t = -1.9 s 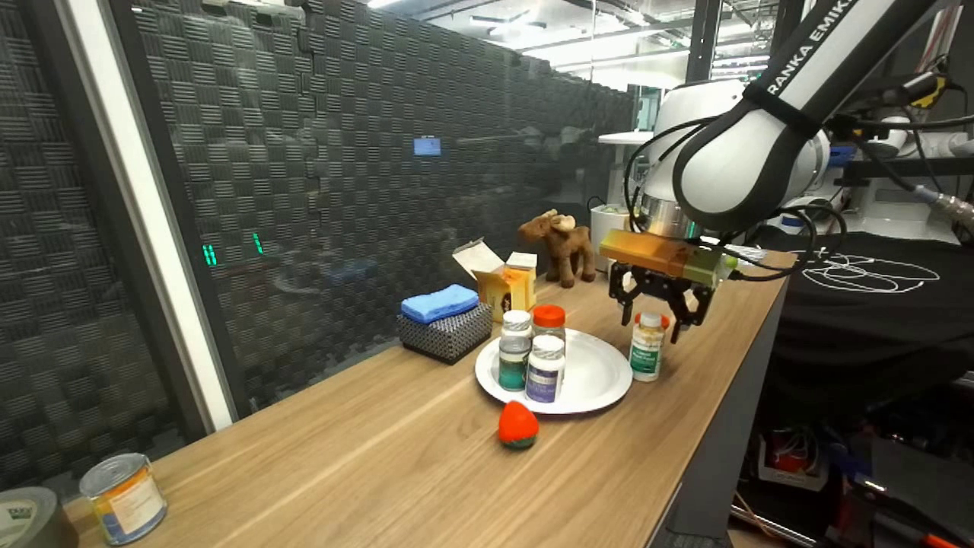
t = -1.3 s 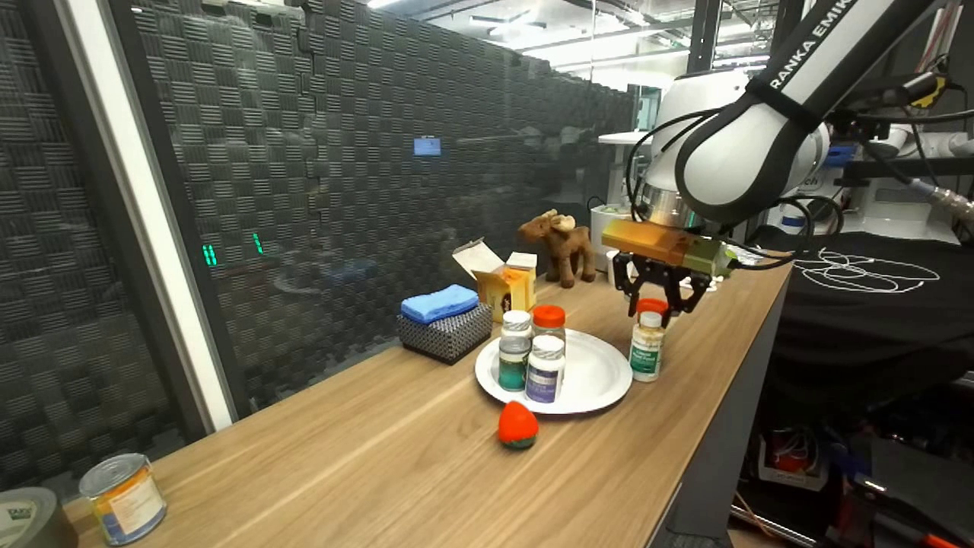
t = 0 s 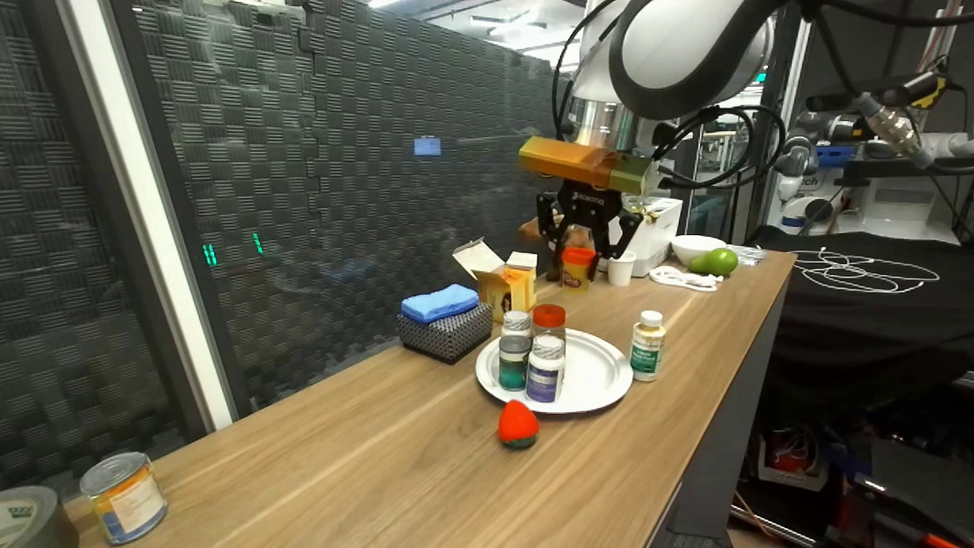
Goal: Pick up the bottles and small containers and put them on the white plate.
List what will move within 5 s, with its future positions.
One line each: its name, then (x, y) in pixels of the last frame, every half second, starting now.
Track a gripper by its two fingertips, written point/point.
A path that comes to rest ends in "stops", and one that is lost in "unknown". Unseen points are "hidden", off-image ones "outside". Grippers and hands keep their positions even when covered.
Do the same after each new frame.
small yellow tub with orange lid: (577, 268) (585, 298) (595, 332) (596, 343) (589, 347) (585, 345) (581, 343) stops
gripper: (591, 277)/(560, 267) (600, 304)/(568, 294) (609, 336)/(578, 327) (611, 348)/(581, 337) (602, 354)/(576, 341) (593, 350)/(569, 336) (599, 321)/(555, 297) (622, 276)/(569, 253) (641, 286)/(579, 262) (686, 314)/(617, 297) (694, 314)/(624, 300)

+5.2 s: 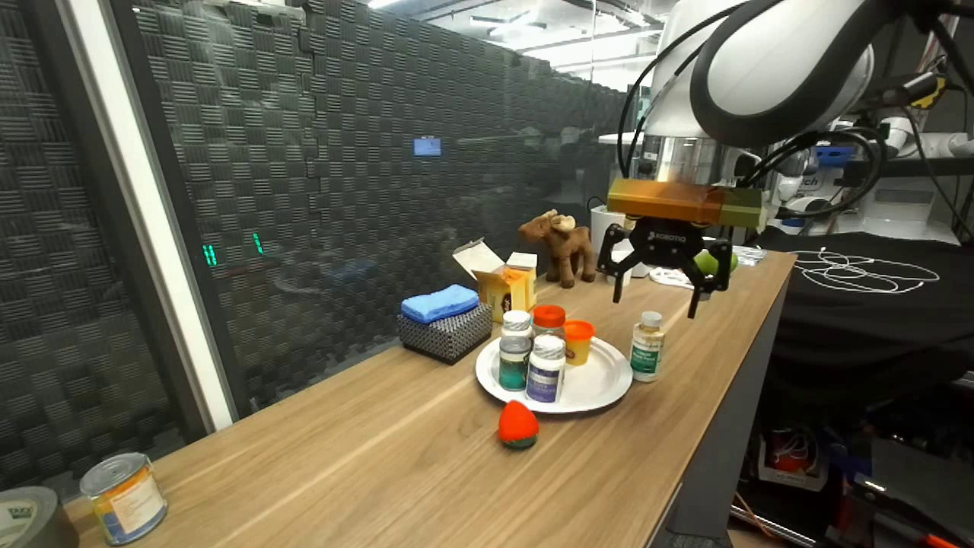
white bottle with green label: (647, 346) (647, 346) (647, 344) (641, 315) (621, 286) (598, 310) (594, 343) stops
gripper: (688, 314)/(620, 301) (670, 316)/(609, 305) (659, 329)/(633, 325) (660, 306)/(638, 304) (630, 244)/(606, 242) (608, 296)/(585, 295) (608, 325)/(586, 324) (606, 326)/(585, 325) (602, 319)/(581, 317) (615, 301)/(558, 297) (606, 233)/(529, 233)

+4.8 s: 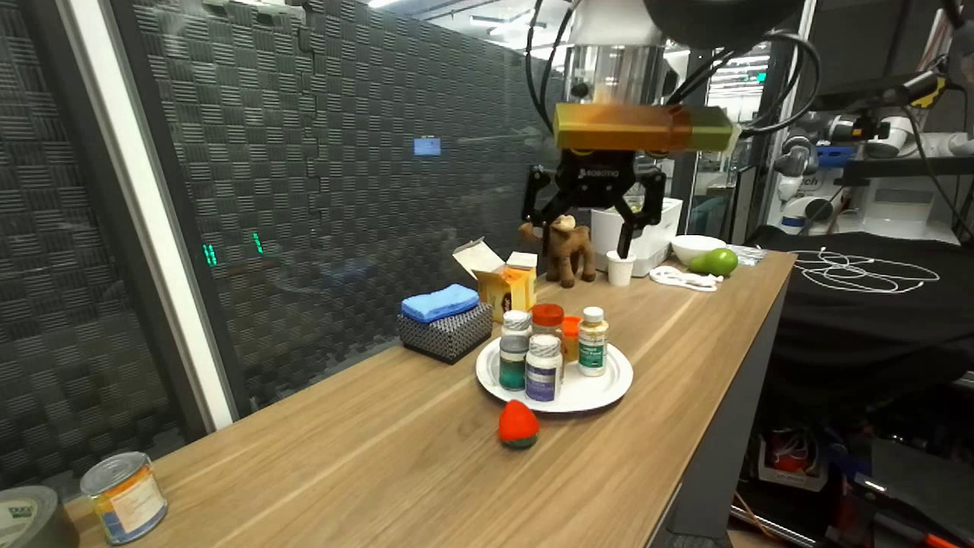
red toy strawberry: (517, 425) (517, 425) (517, 425) (517, 425) (517, 425) (514, 425) (513, 410) (546, 383) (580, 375) stops
gripper: (618, 256)/(547, 255) (579, 252)/(495, 257) (551, 350)/(475, 368) (547, 408)/(477, 434) (547, 415)/(478, 442) (535, 430)/(499, 445) (529, 415)/(493, 428) (570, 392)/(532, 404) (606, 389)/(568, 398) (621, 371)/(582, 379) (623, 338)/(556, 348)

